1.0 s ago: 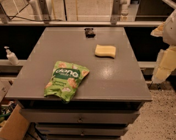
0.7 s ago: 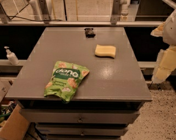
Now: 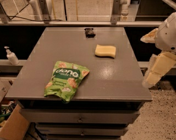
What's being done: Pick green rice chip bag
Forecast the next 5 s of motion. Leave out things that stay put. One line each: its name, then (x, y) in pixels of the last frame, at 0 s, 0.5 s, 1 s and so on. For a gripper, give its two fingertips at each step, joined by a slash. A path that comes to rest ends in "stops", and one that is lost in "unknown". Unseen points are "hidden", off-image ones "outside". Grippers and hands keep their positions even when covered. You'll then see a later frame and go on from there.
green rice chip bag: (66, 80) (66, 80) (66, 80) (66, 80) (66, 80) (66, 80) (66, 80) (66, 80) (62, 81) (59, 80) (55, 75)
robot gripper: (141, 40)/(145, 86) (122, 46)/(127, 93) (115, 47)/(121, 98) (111, 49)/(117, 101) (98, 52)/(103, 106) (87, 58)/(89, 109) (78, 65)/(79, 115) (69, 70)/(69, 115) (63, 74)/(60, 109) (61, 74)/(57, 103) (60, 68)/(54, 90)

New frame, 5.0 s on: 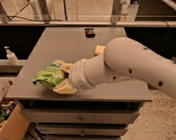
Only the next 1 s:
green rice chip bag: (55, 75) (44, 63) (34, 52)
robot gripper: (60, 68)/(54, 90) (53, 55)/(46, 75) (45, 42)/(38, 60)

